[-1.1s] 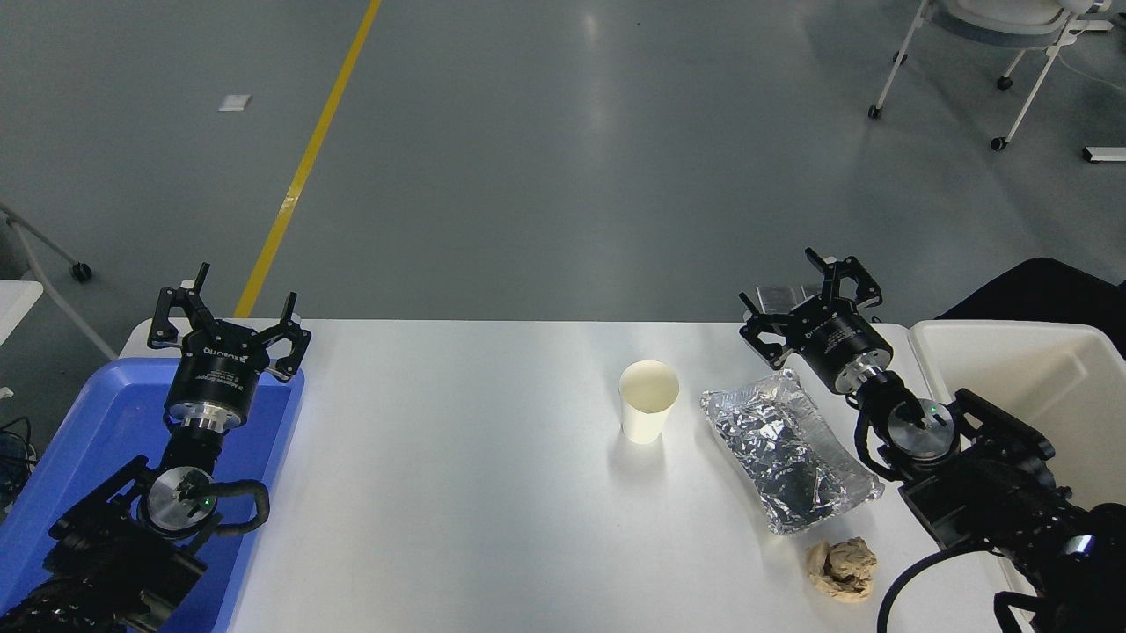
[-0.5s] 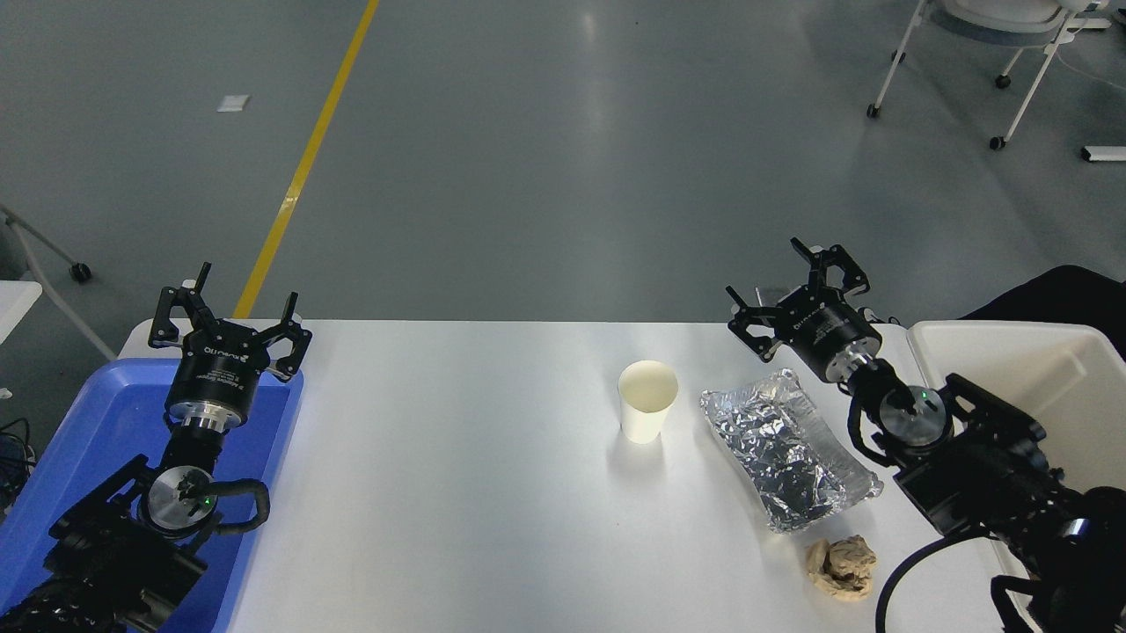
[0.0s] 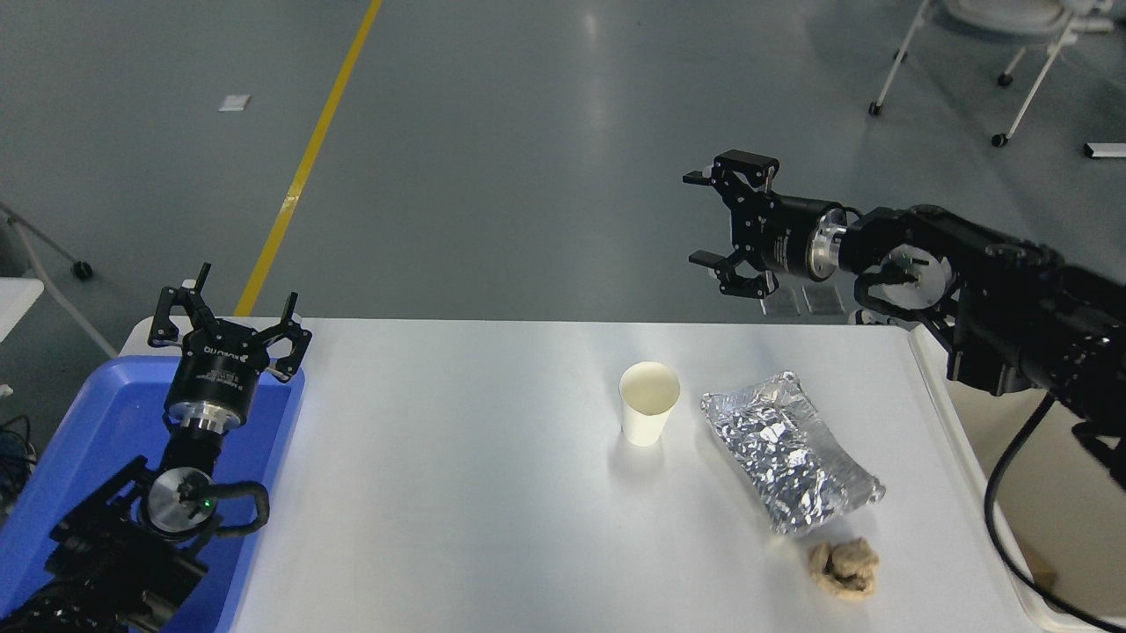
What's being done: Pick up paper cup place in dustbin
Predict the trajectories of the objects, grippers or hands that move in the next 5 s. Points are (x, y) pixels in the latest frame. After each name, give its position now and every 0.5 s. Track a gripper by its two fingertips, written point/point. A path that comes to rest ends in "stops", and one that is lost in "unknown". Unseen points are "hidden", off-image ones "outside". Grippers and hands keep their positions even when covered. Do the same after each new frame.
white paper cup: (647, 401) (647, 401) (647, 401) (647, 401) (647, 401) (648, 401) (649, 401) (647, 396) (665, 323) (710, 238) (904, 193)
robot's right gripper: (691, 186)/(692, 258) (672, 315)/(740, 340) (811, 416)/(912, 411) (801, 417)/(907, 410) (642, 318)/(719, 319) (647, 368)/(711, 369) (675, 397)/(702, 399) (687, 388)/(687, 388) (685, 324)/(685, 324) (744, 193)/(744, 193) (930, 147)/(930, 147)

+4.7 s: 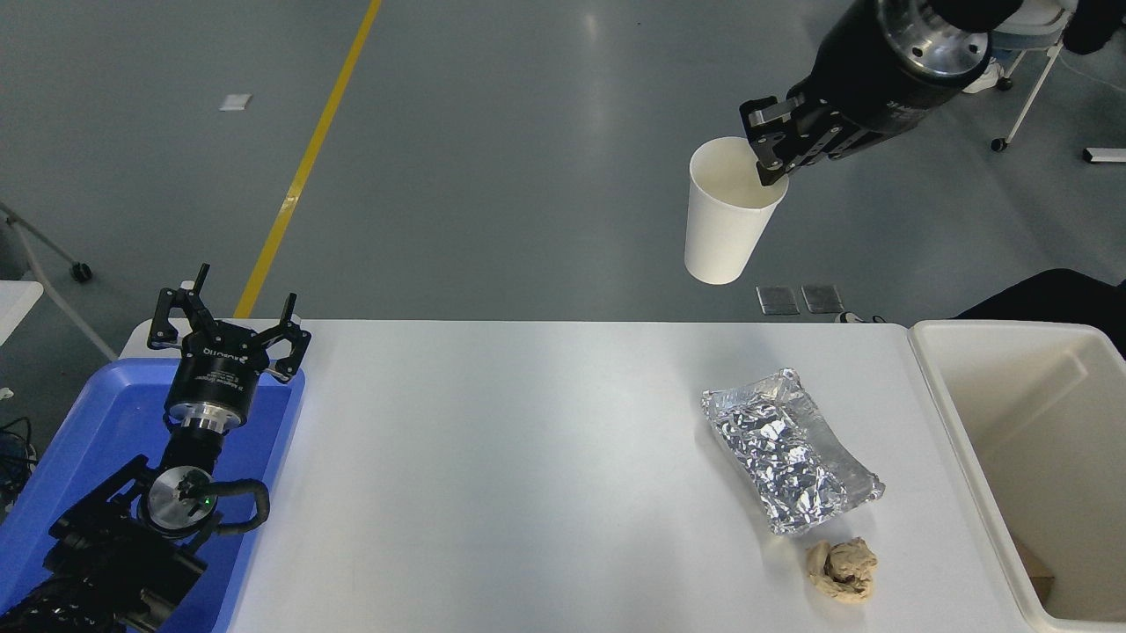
white paper cup: (730, 209) (1017, 188) (1121, 353) (1075, 280) (1080, 464) (1078, 462) hidden hidden hidden hidden hidden
robot's right gripper: (772, 174)/(772, 174) (1086, 156)/(1086, 156) outside outside outside outside (1104, 443)/outside (1077, 430)/outside (937, 379)/(1007, 412) (753, 333)/(832, 344) (707, 317)/(793, 316)

